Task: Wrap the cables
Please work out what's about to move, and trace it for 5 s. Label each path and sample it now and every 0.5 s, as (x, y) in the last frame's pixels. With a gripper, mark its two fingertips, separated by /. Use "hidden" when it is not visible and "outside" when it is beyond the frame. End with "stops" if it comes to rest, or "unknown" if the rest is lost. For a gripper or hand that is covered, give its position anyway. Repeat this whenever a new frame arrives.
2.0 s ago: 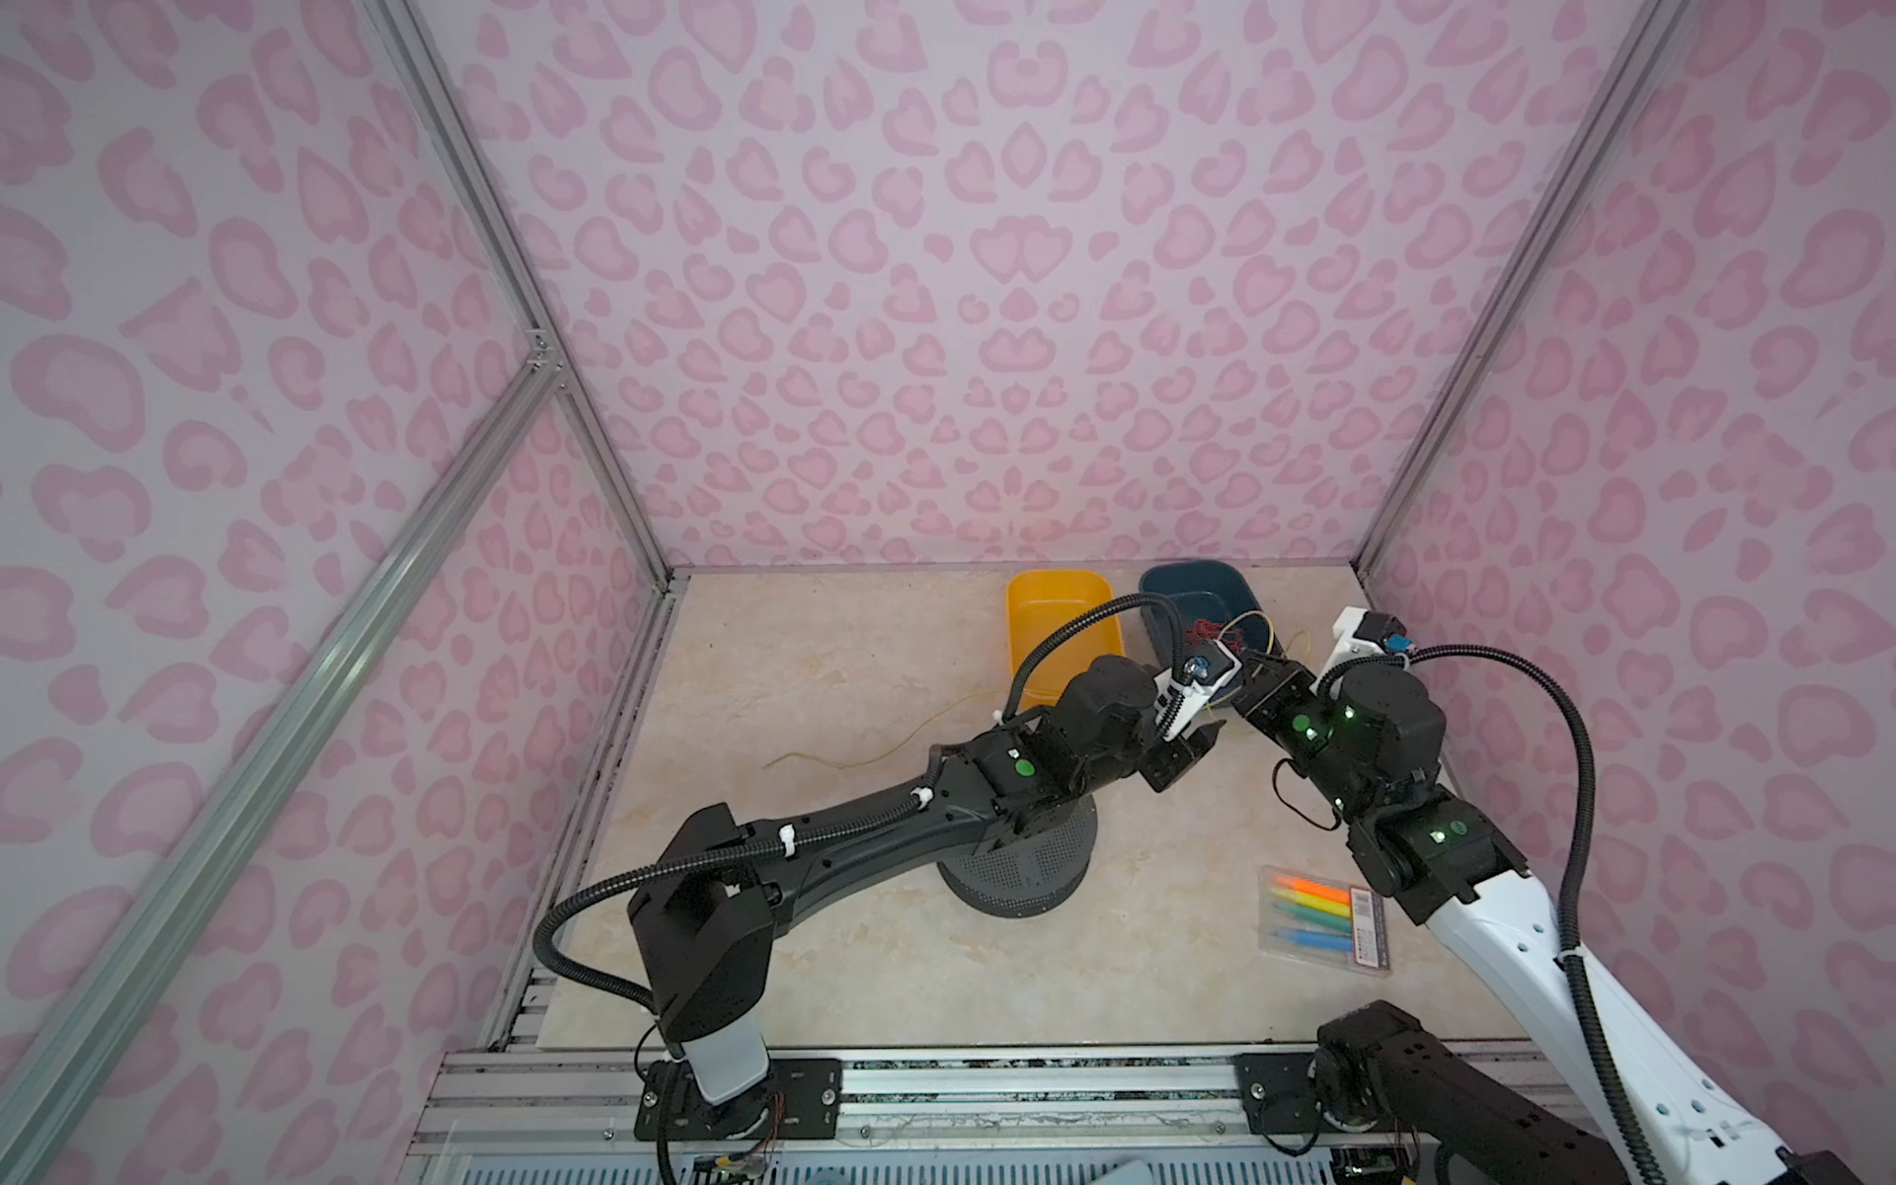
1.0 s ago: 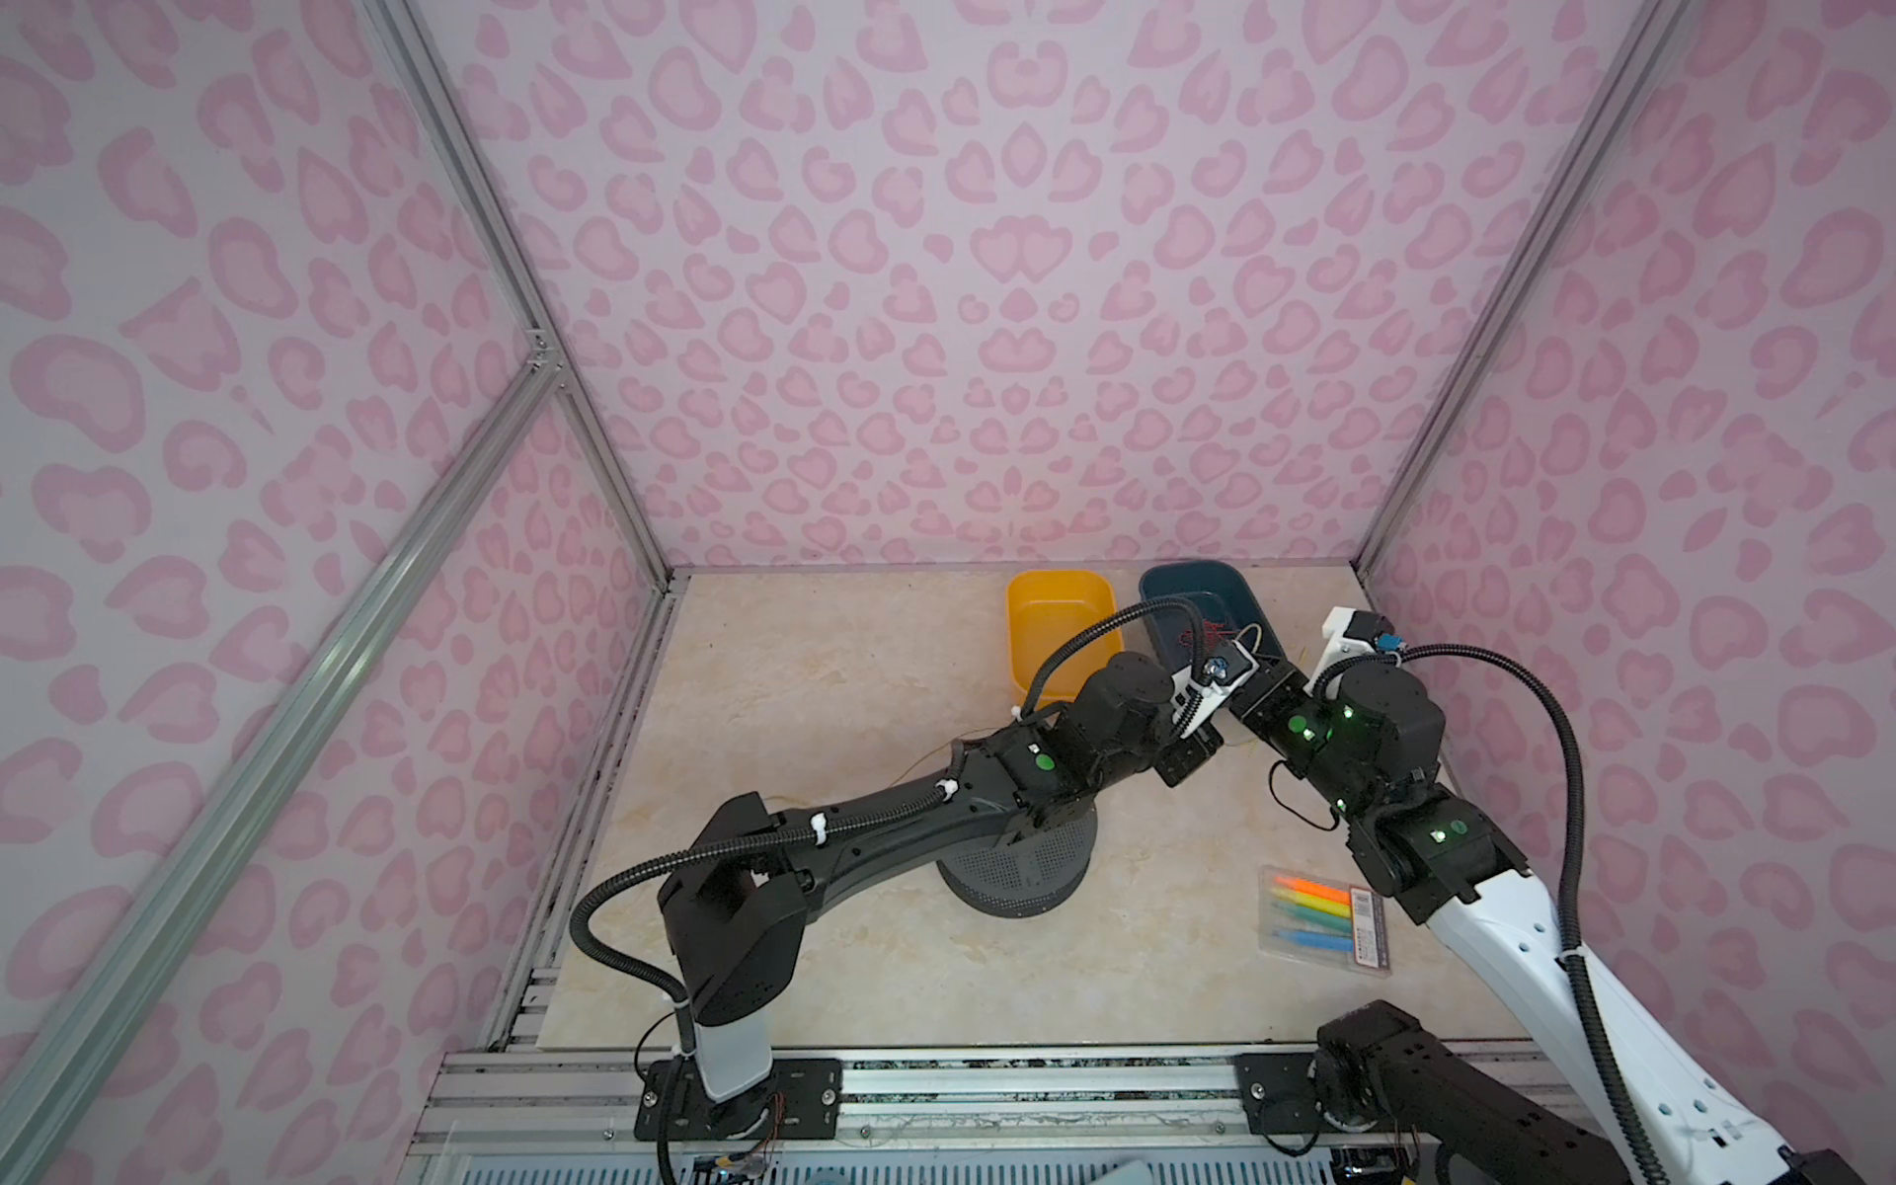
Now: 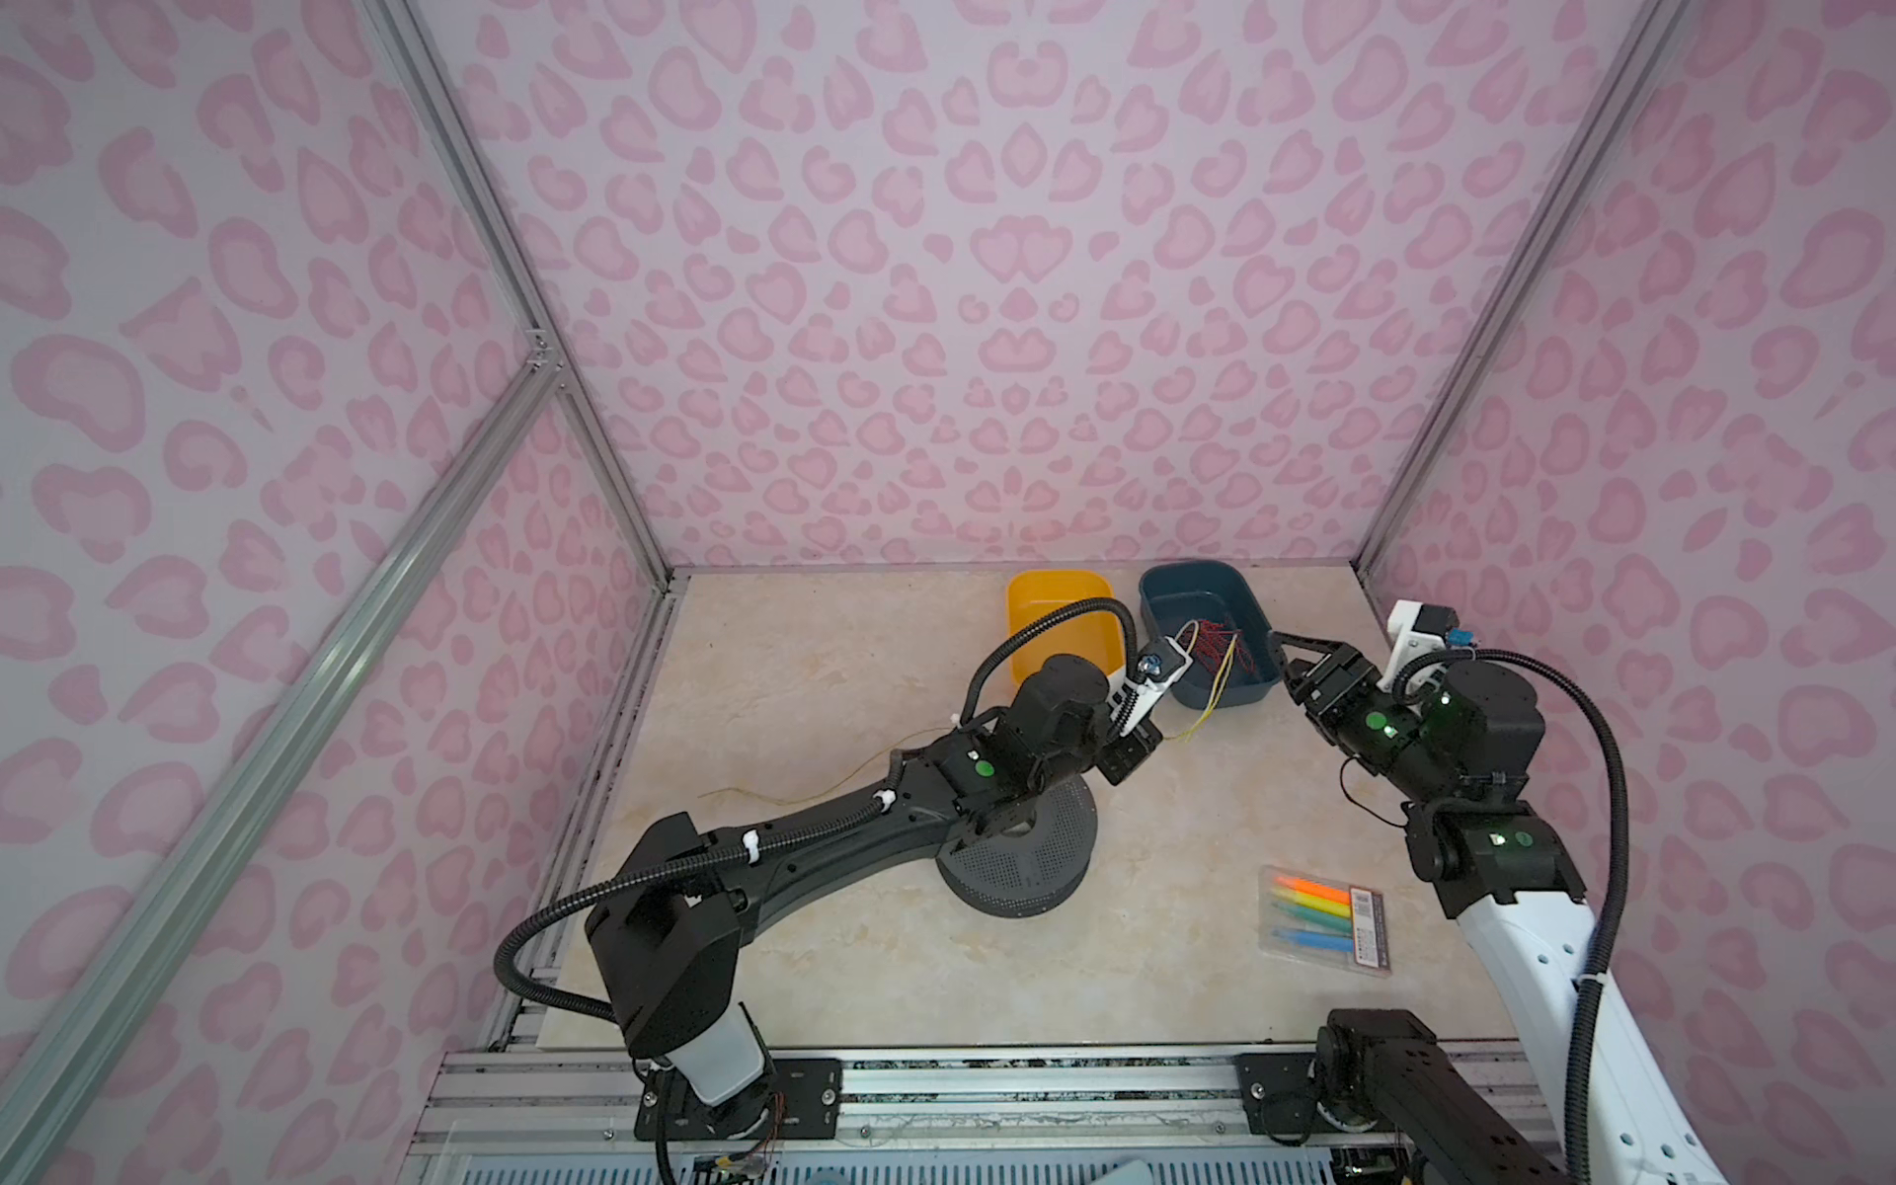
thin yellow cable: (1001, 729) (1010, 736) (1020, 742) (1062, 732) (1114, 707) (1143, 711) (1143, 711) (1108, 622) (1083, 660) (1047, 710) (1011, 758)
robot's left gripper: (1158, 694)/(1160, 696) (1157, 692)/(1159, 694) (1148, 693)/(1150, 695) (1101, 721)/(1103, 723) (1070, 748)/(1072, 750) (1067, 763)/(1069, 765) (1064, 766)/(1066, 768) (1022, 714)/(1060, 752) (1067, 635)/(1112, 682) (1216, 634)/(1247, 682) (1274, 666)/(1295, 703)
robot's right gripper: (1270, 637)/(1289, 662) (1199, 666)/(1210, 677) (1233, 647)/(1234, 649) (1351, 596)/(1352, 598) (1449, 560)/(1450, 562) (1465, 540)/(1466, 541) (1468, 538)/(1468, 540) (1469, 534)/(1470, 536) (1433, 560)/(1434, 562) (1335, 597)/(1336, 599) (1302, 610)/(1303, 611)

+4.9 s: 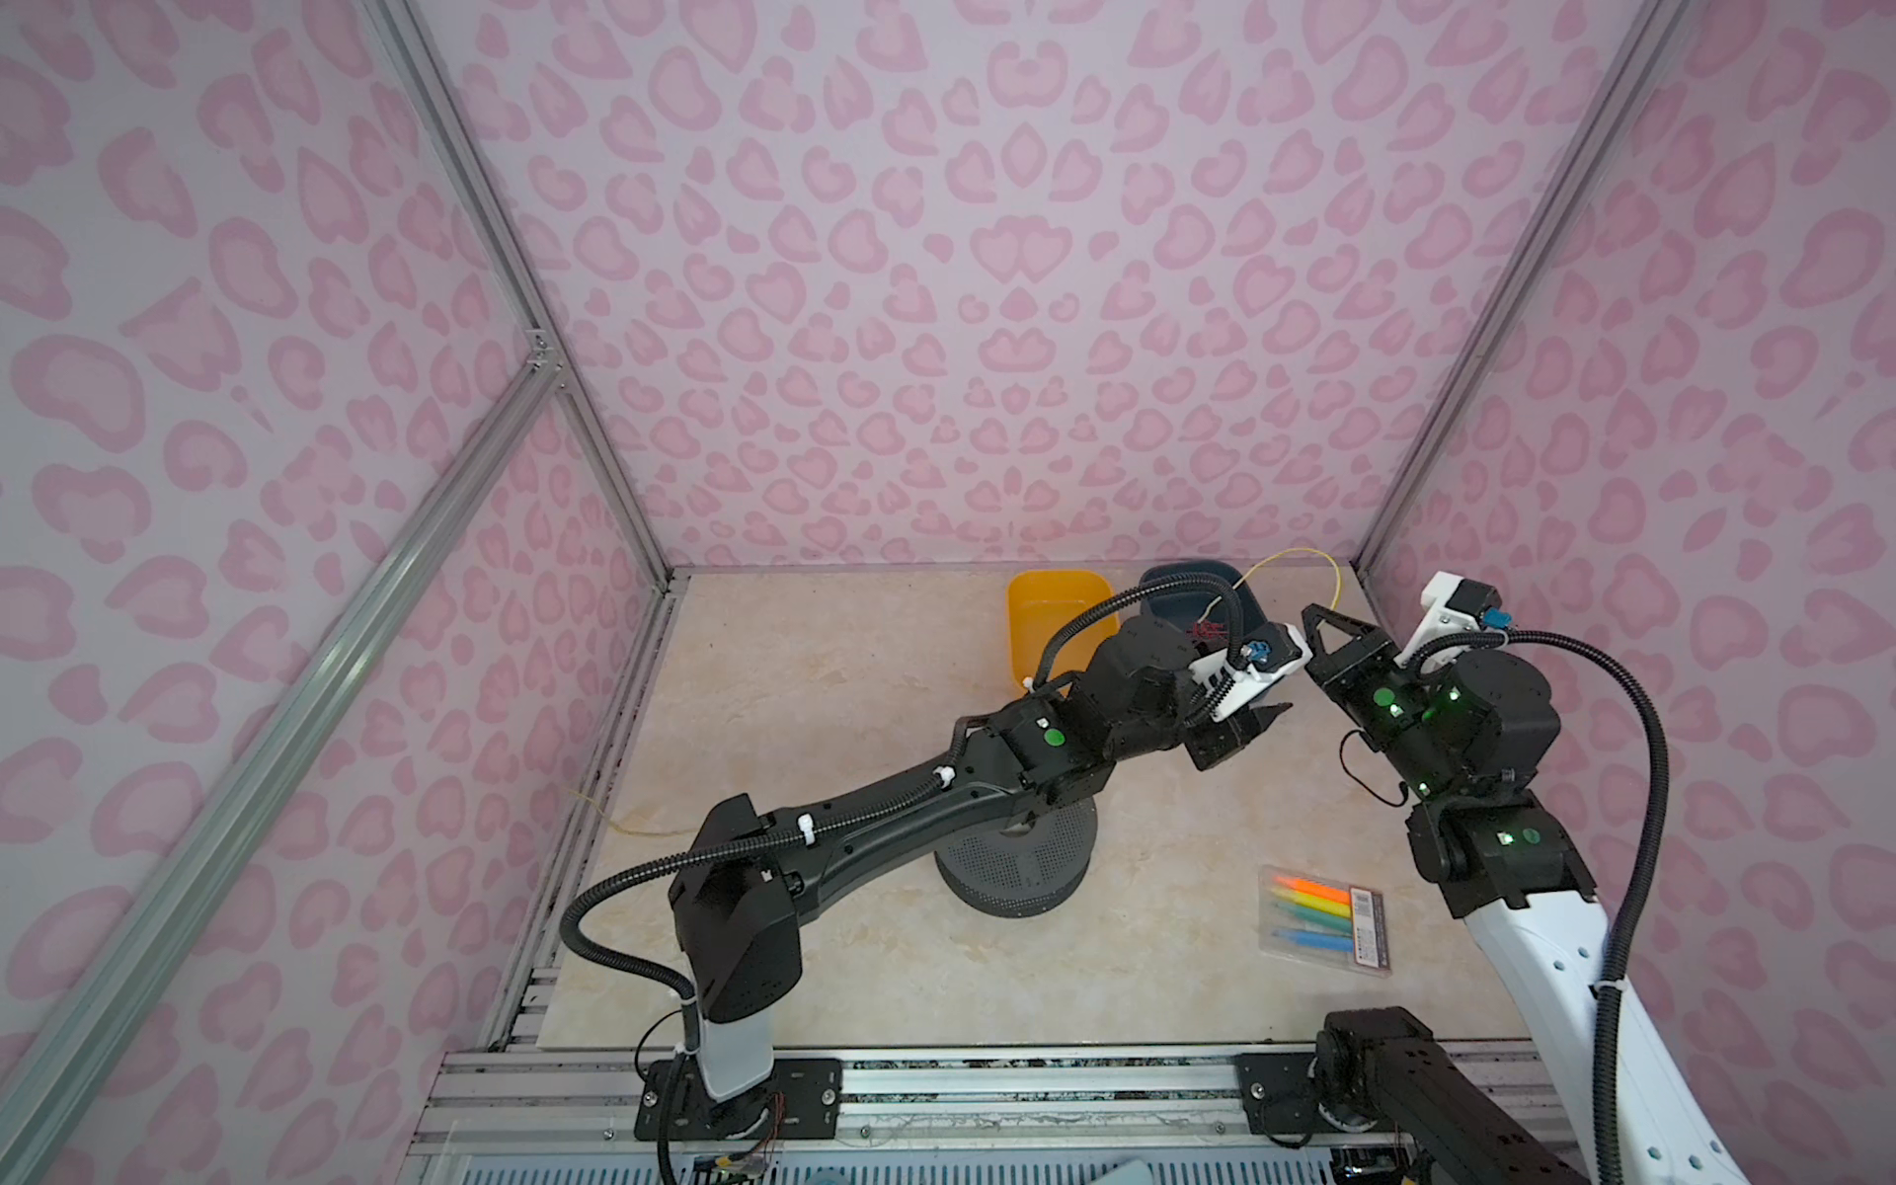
thin yellow cable: (1013, 755) (1003, 768) (990, 773) (990, 773) (990, 773) (971, 775) (968, 784) (972, 791) stops
robot's left gripper: (1266, 664)/(1290, 707) (1275, 677)/(1278, 681) (1239, 664)/(1264, 702) (1245, 652)/(1267, 681) (1248, 667)/(1250, 670) (1173, 724)/(1174, 727) (1106, 773)/(1106, 775) (1088, 786)/(1087, 788) stops
robot's right gripper: (1307, 609)/(1308, 610) (1281, 616)/(1282, 617) (1281, 618)/(1282, 619) (1268, 620)/(1269, 622) (1263, 625)/(1264, 626) (1265, 615)/(1291, 631) (1138, 656)/(1182, 649) (1104, 716)/(1150, 686) (1114, 681)/(1144, 665) (1140, 663)/(1147, 660) (1201, 647)/(1202, 647)

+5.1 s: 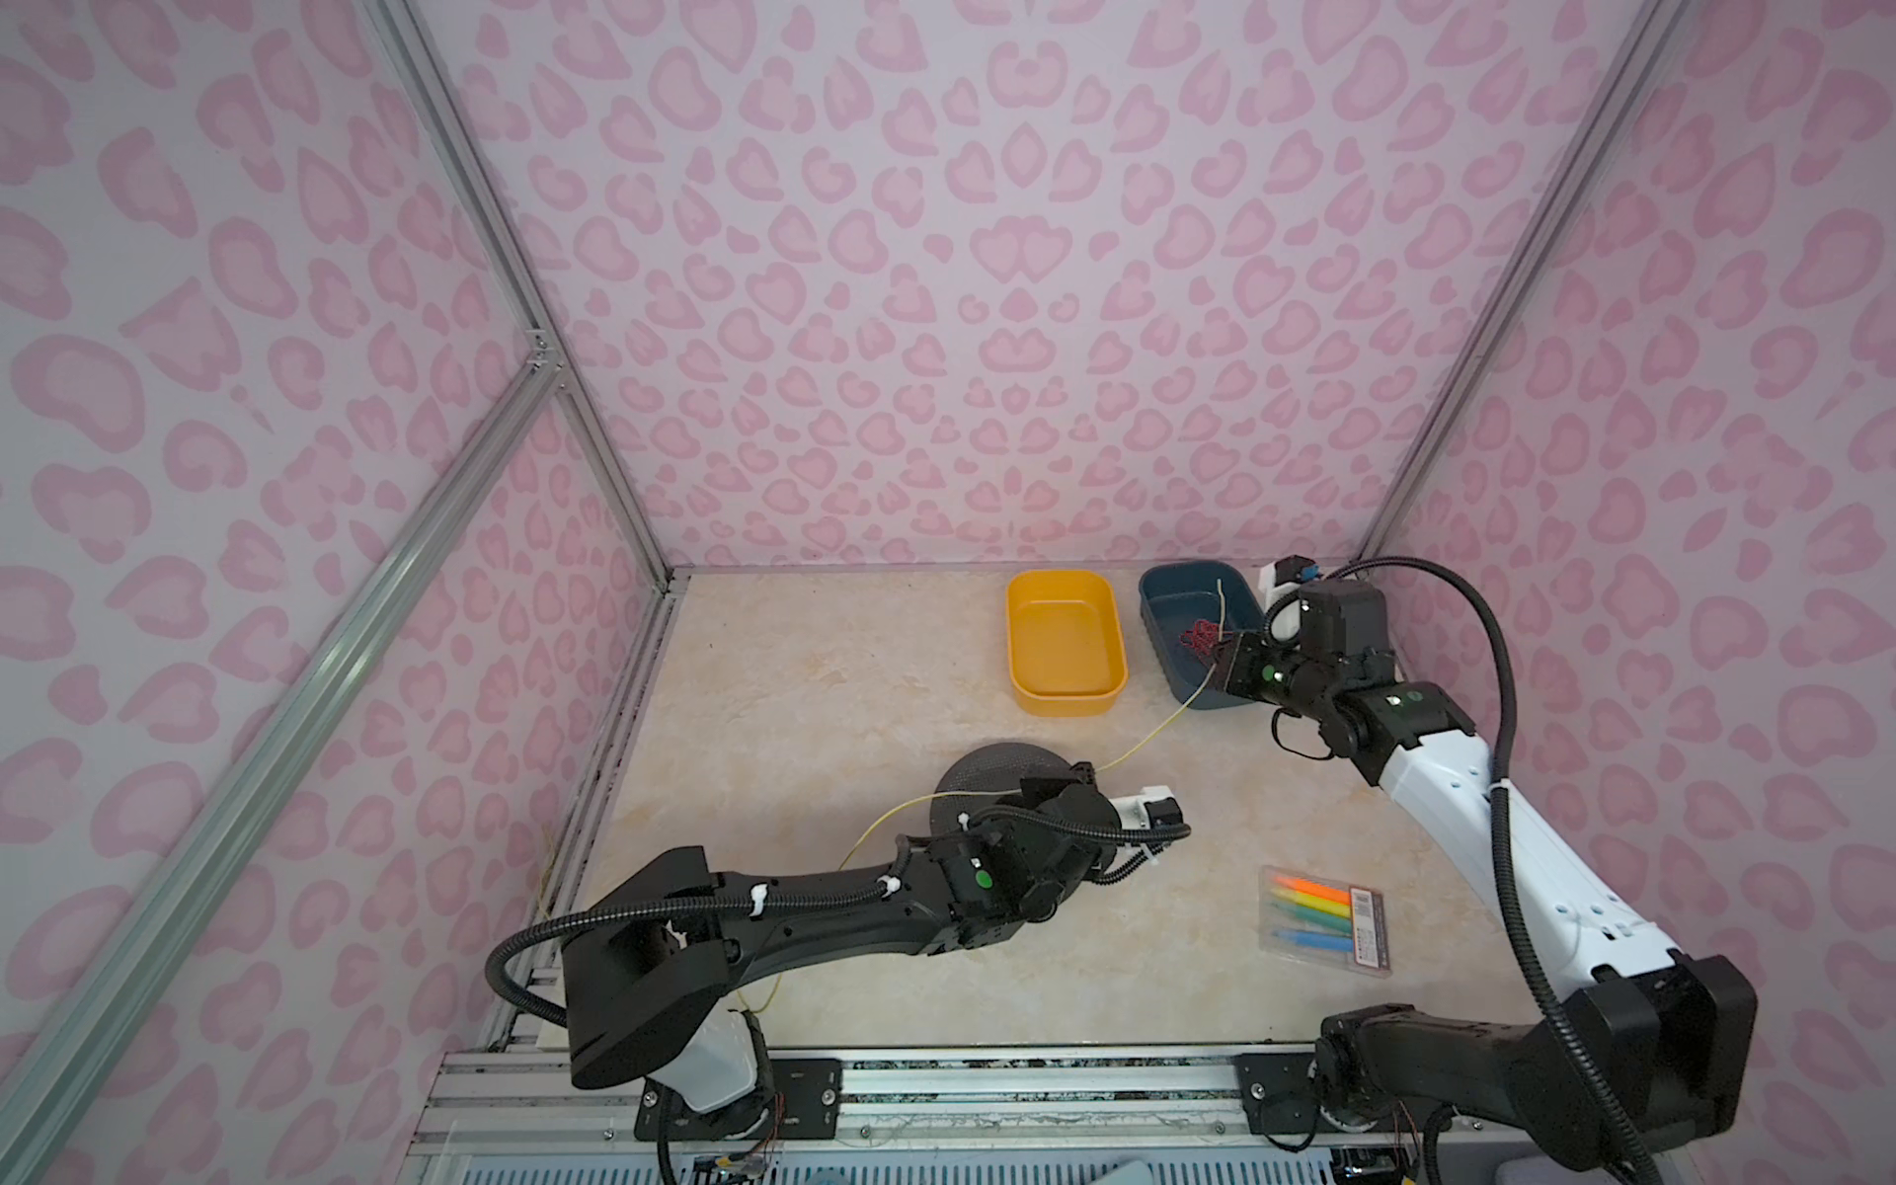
thin yellow cable: (984, 794) (1003, 806) (1017, 814) (982, 825) (983, 804) (1017, 763) (1022, 720) (1031, 717) (1043, 708) (1016, 735) (989, 762)
robot's left gripper: (1087, 767)/(1087, 769) (1103, 751)/(1105, 754) (1100, 765)/(1101, 767) (1073, 794)/(1075, 797) (1109, 707)/(1111, 709) (1127, 723)/(1136, 736) (950, 641)/(1034, 691) (802, 813)/(875, 824) (861, 829)/(863, 830) (920, 769)/(922, 770) (1031, 709)/(1033, 710)
robot's right gripper: (1218, 648)/(1220, 649) (1262, 628)/(1262, 629) (1273, 612)/(1273, 613) (1335, 558)/(1336, 560) (1153, 672)/(1173, 691) (1140, 682)/(1142, 684) (1192, 643)/(1193, 644) (1194, 641)/(1194, 642) (1208, 629)/(1209, 630) (1245, 606)/(1246, 607) (1299, 631)/(1321, 673)

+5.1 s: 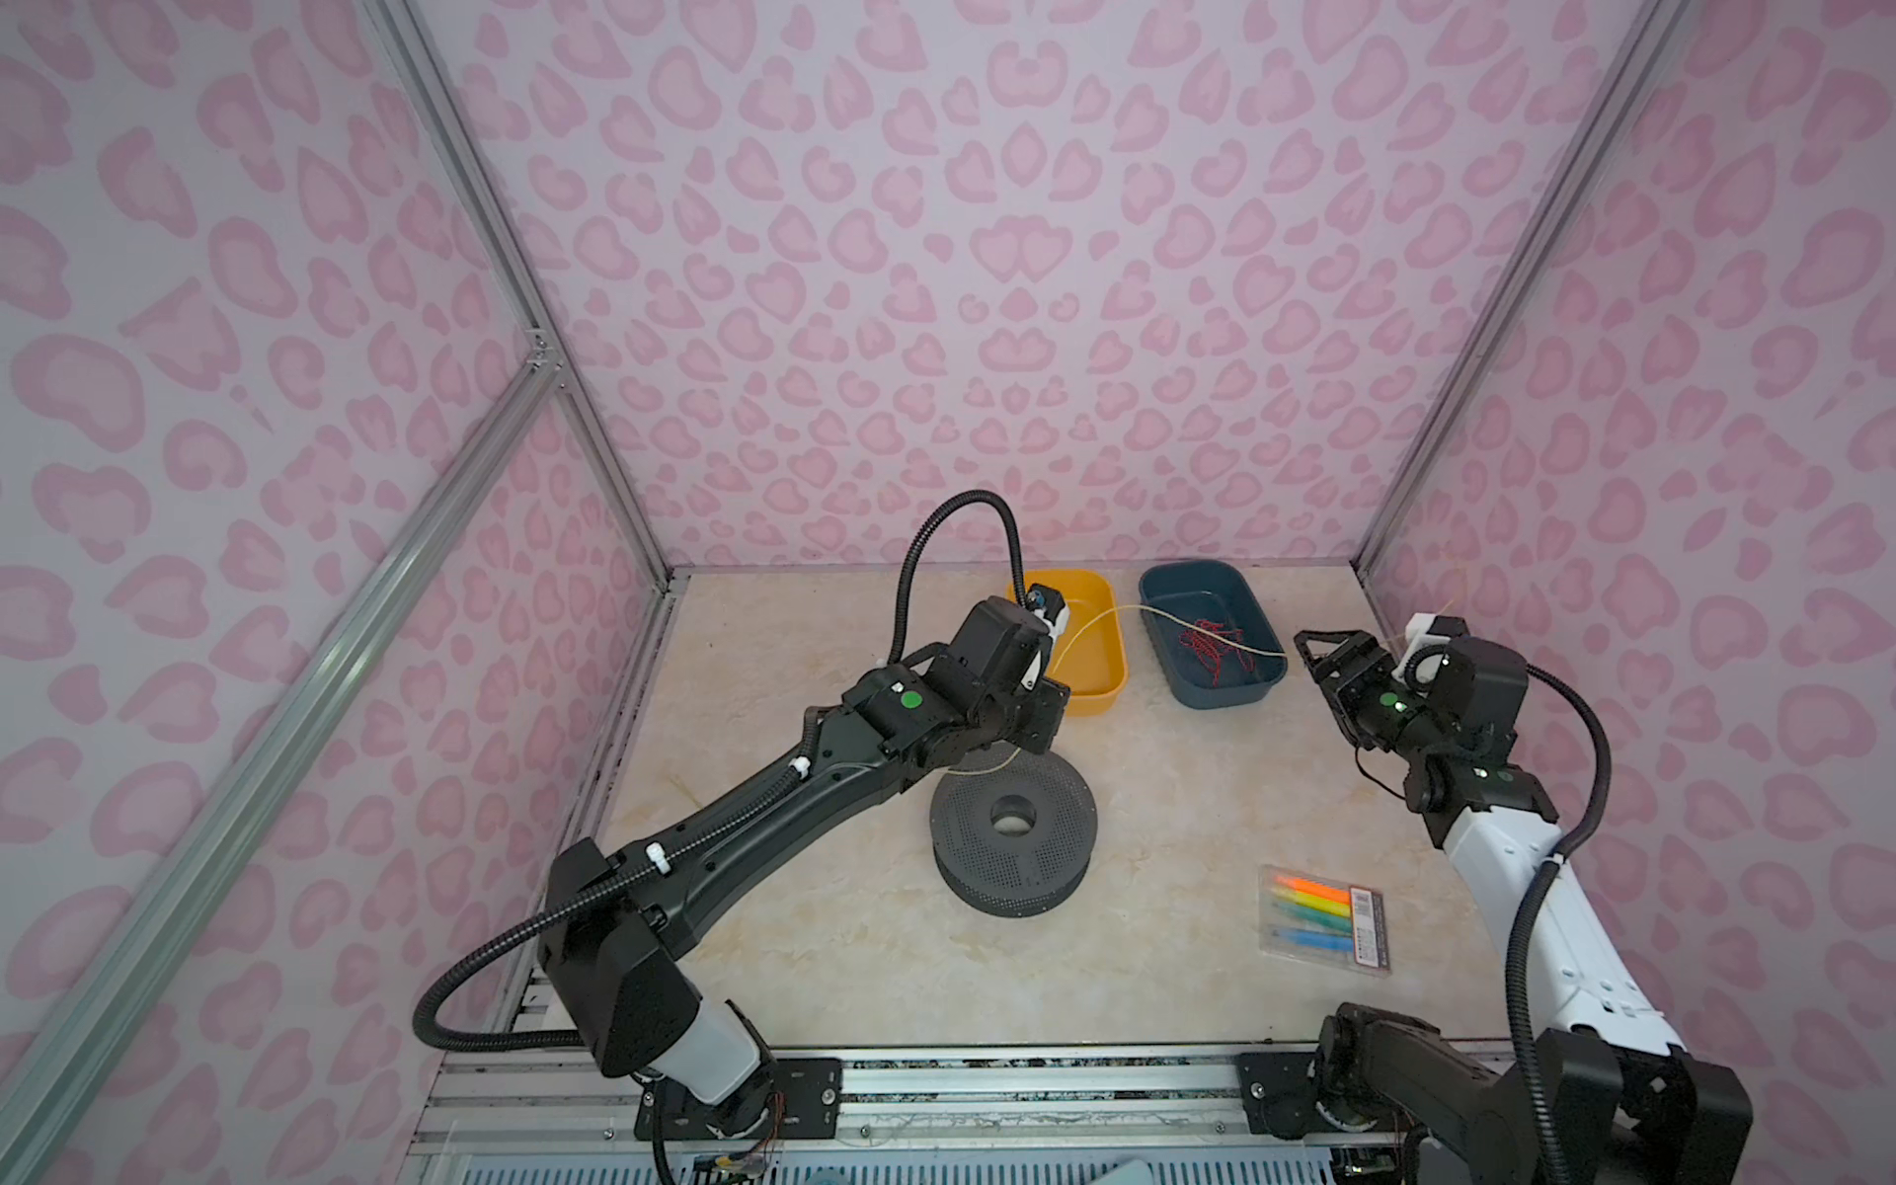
thin yellow cable: (984, 767) (1076, 603) (1117, 590) (1125, 625) (1099, 708) (1114, 706) (1126, 705) (1126, 705) (1132, 705) (1119, 691) (1094, 668)
robot's left gripper: (1047, 695)/(1049, 696) (1092, 640)/(1095, 641) (1123, 647)/(1125, 648) (1123, 645)/(1141, 650) (930, 659)/(995, 680) (893, 737)/(946, 753) (886, 720)/(943, 735) (888, 754)/(940, 769) (889, 759)/(938, 773) (904, 762)/(921, 767) (950, 746)/(953, 747)
robot's right gripper: (1298, 636)/(1321, 679) (1209, 673)/(1233, 689) (1091, 699)/(1128, 695) (1101, 679)/(1103, 679) (1181, 643)/(1183, 643) (1172, 656)/(1173, 656) (1178, 648)/(1180, 648) (1175, 648)/(1177, 649) (1173, 649)/(1174, 649) (1188, 642)/(1189, 642) (1214, 608)/(1235, 626)

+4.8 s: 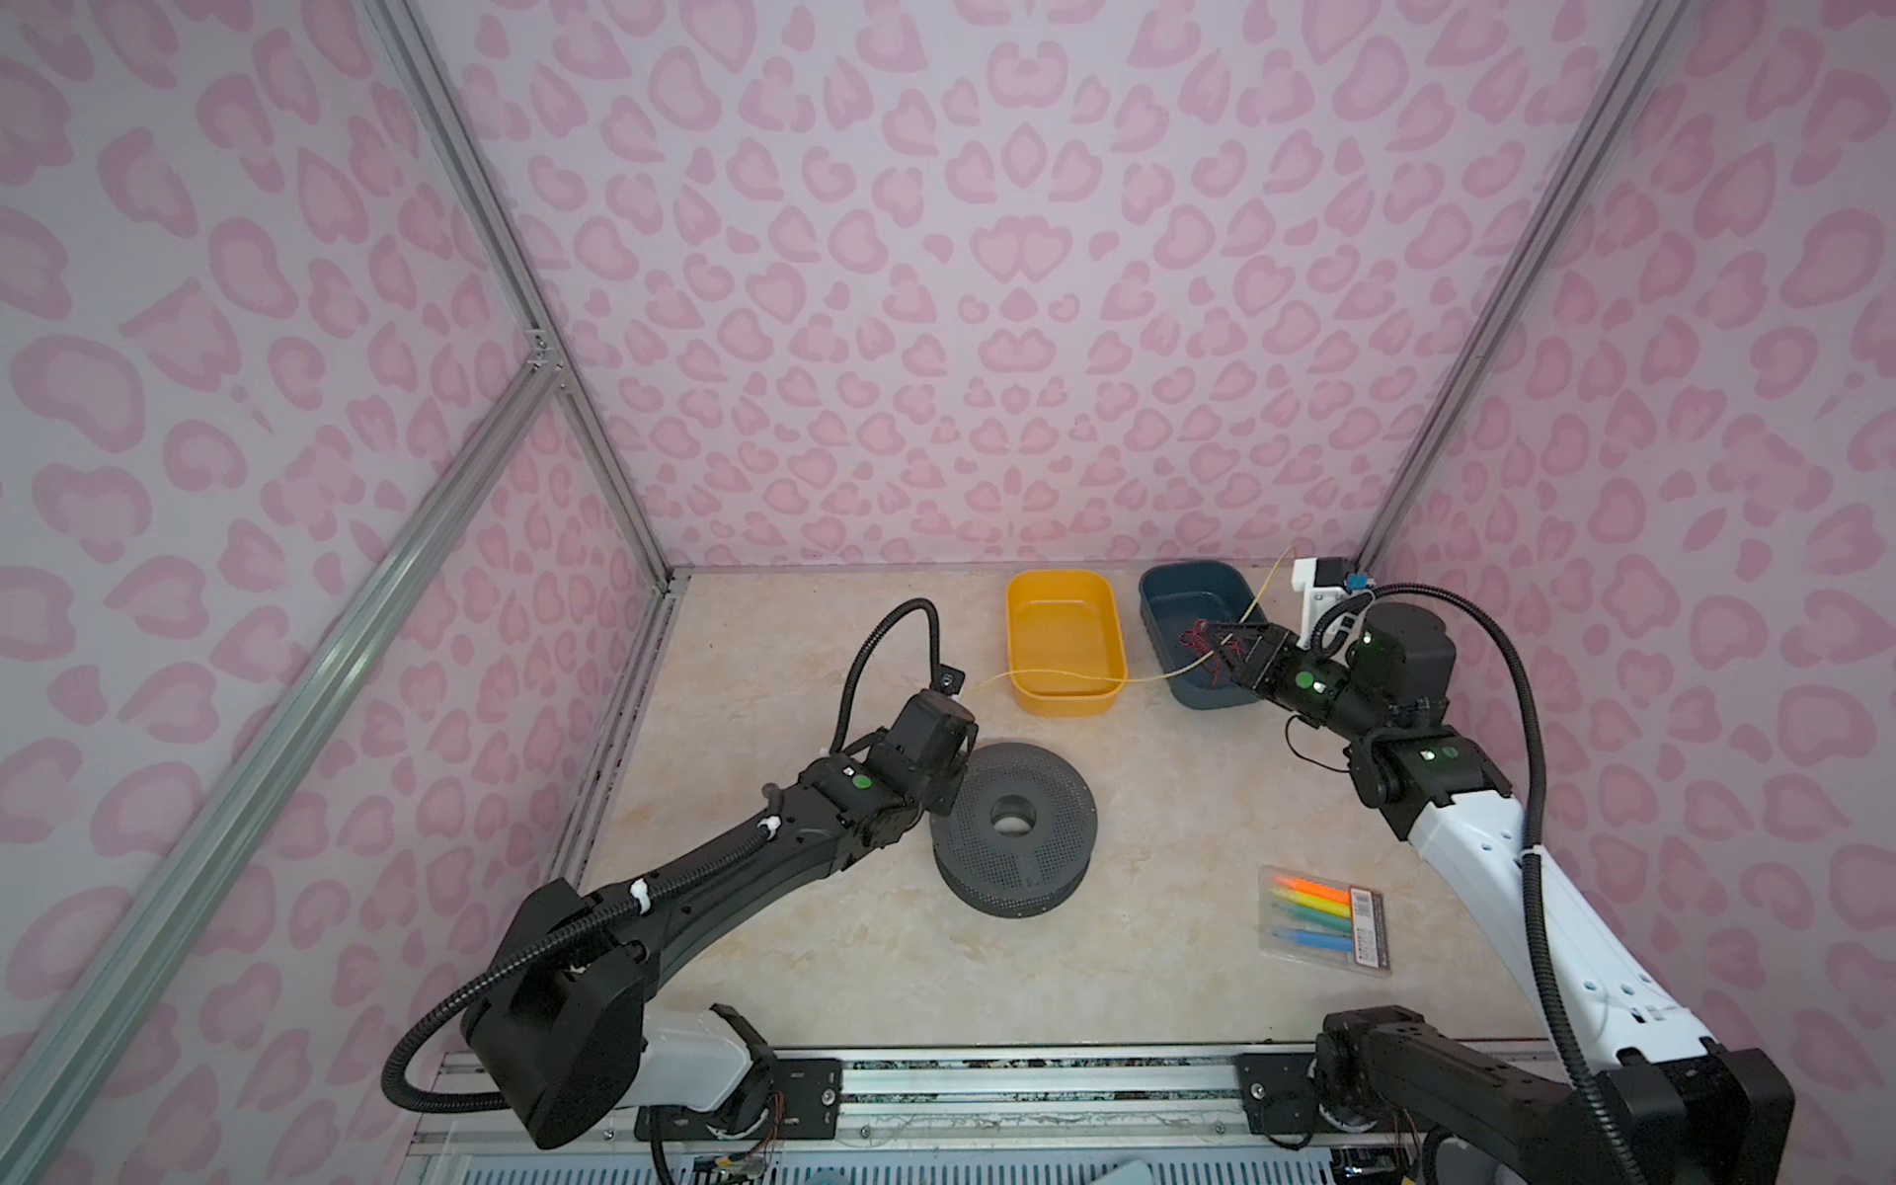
thin yellow cable: (1111, 681) (1061, 642) (1168, 619) (1257, 611) (1268, 577) (1294, 564) (1303, 563) (1309, 578) (1303, 554) stops
robot's left gripper: (928, 749)/(931, 751) (979, 721)/(981, 722) (1037, 718)/(1039, 719) (1058, 726)/(1060, 728) (1053, 731)/(1079, 750) (1032, 770)/(1063, 795) (1047, 772)/(1071, 790) (1063, 777)/(1065, 779) (1076, 755)/(1078, 757) stops
robot's right gripper: (1206, 628)/(1208, 629) (1191, 658)/(1214, 684) (1120, 671)/(1137, 696) (1099, 650)/(1107, 670) (1104, 652)/(1104, 654) (1119, 654)/(1120, 655) (1124, 656)/(1125, 657) (1135, 659)/(1136, 660) (1108, 688)/(1116, 704) (1095, 737)/(1101, 742) (1078, 729)/(1087, 734)

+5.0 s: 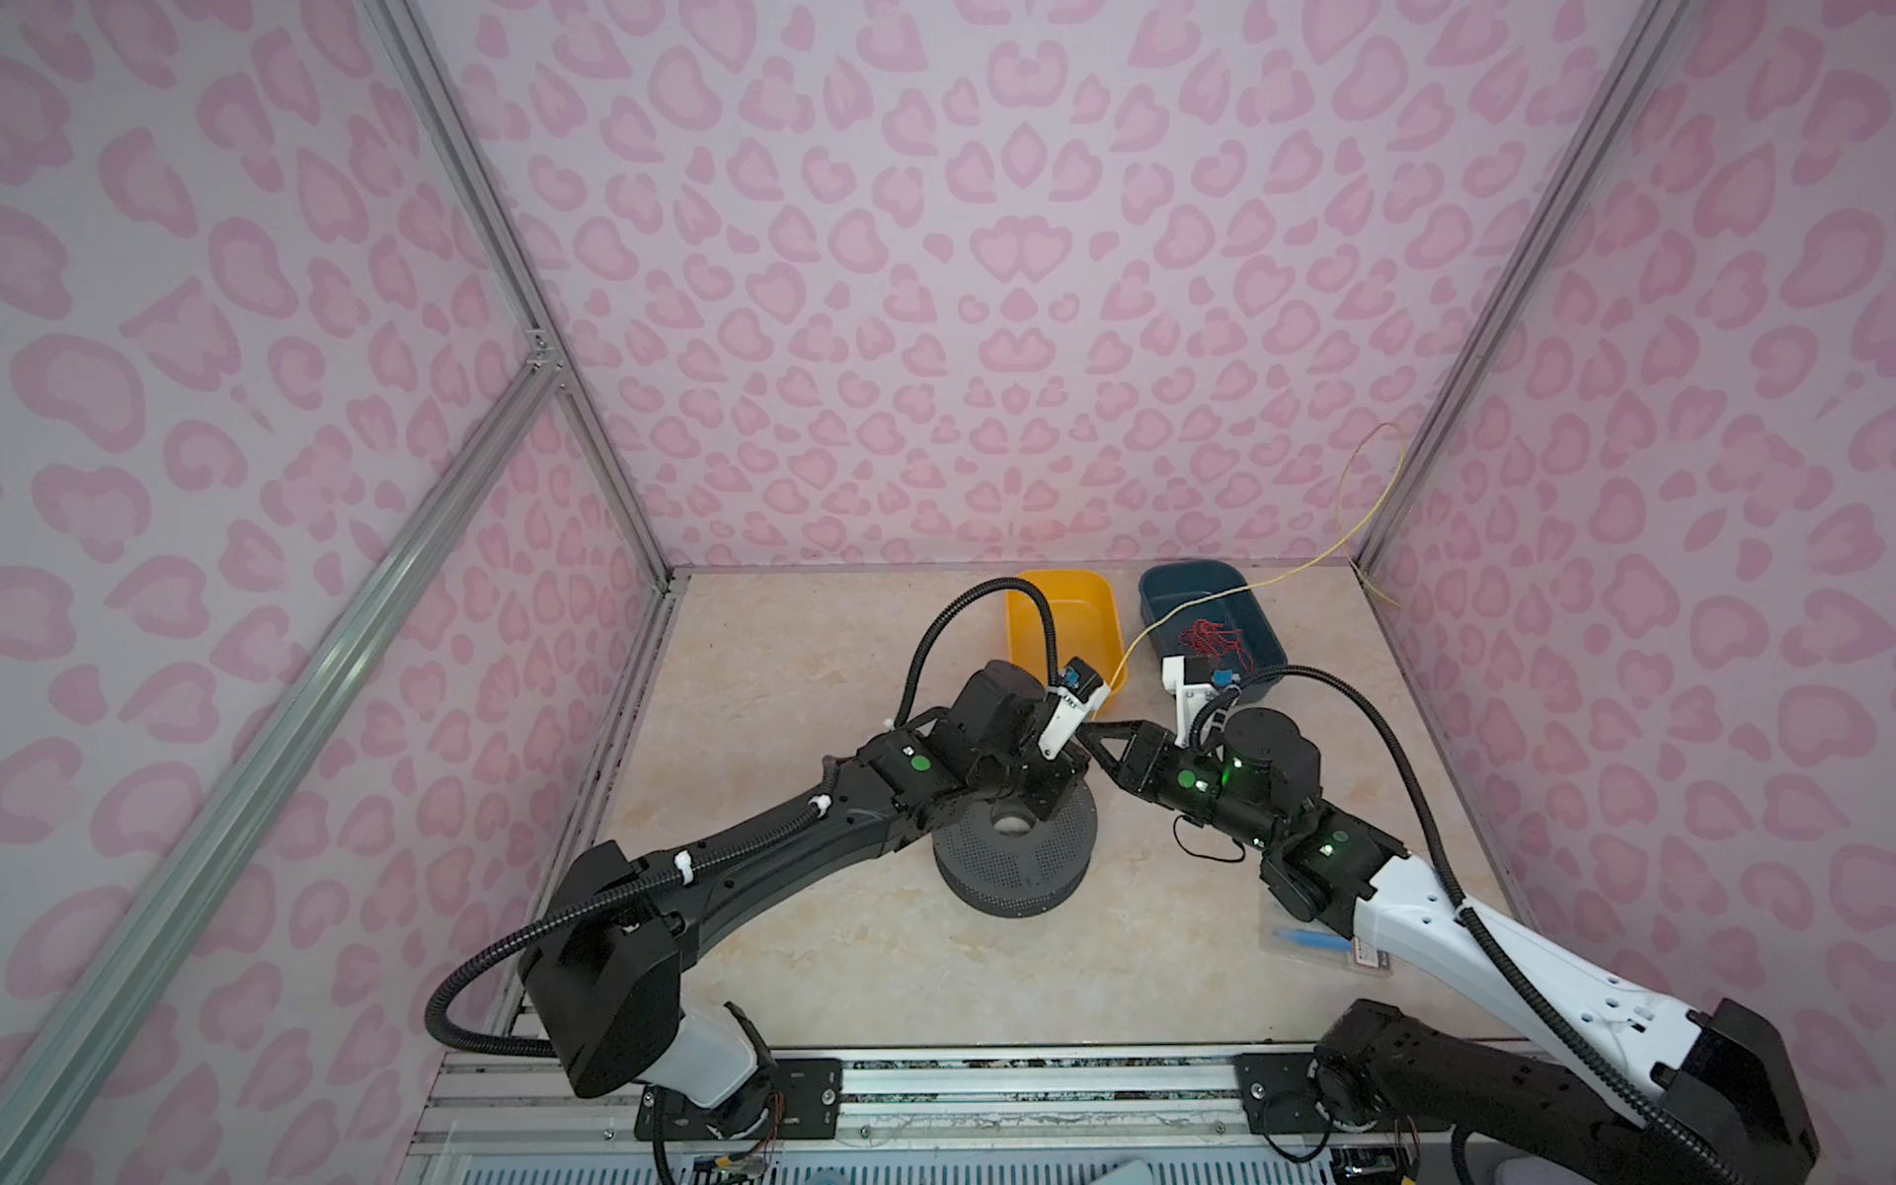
thin yellow cable: (1315, 560) (1257, 552) (1225, 549) (1234, 553) (1243, 554) (1234, 554) (1253, 539) (1261, 539) (1262, 539) (1252, 542) (1163, 550)
dark grey spool: (1013, 827) (1013, 827) (1013, 827) (1013, 827) (1013, 827) (1023, 827) (979, 765) (964, 755) (968, 745) (961, 759) (965, 777)
robot's left gripper: (1087, 759)/(1089, 761) (1085, 769)/(1087, 771) (1082, 774)/(1086, 778) (969, 745)/(1012, 765) (921, 804)/(963, 794) (950, 807)/(965, 802) (945, 738)/(948, 738) (985, 733)/(989, 733) (994, 728)/(1003, 731) (972, 720)/(1020, 735) (898, 775)/(947, 788)
robot's right gripper: (1078, 729)/(1087, 734) (1070, 735)/(1078, 738) (1082, 735)/(1083, 735) (1109, 729)/(1110, 730) (1121, 740)/(1122, 741) (1121, 738)/(1122, 738) (1135, 714)/(1136, 715) (1152, 708)/(1154, 708) (1154, 710)/(1155, 711) (1145, 710)/(1146, 711) (1070, 707)/(1072, 707)

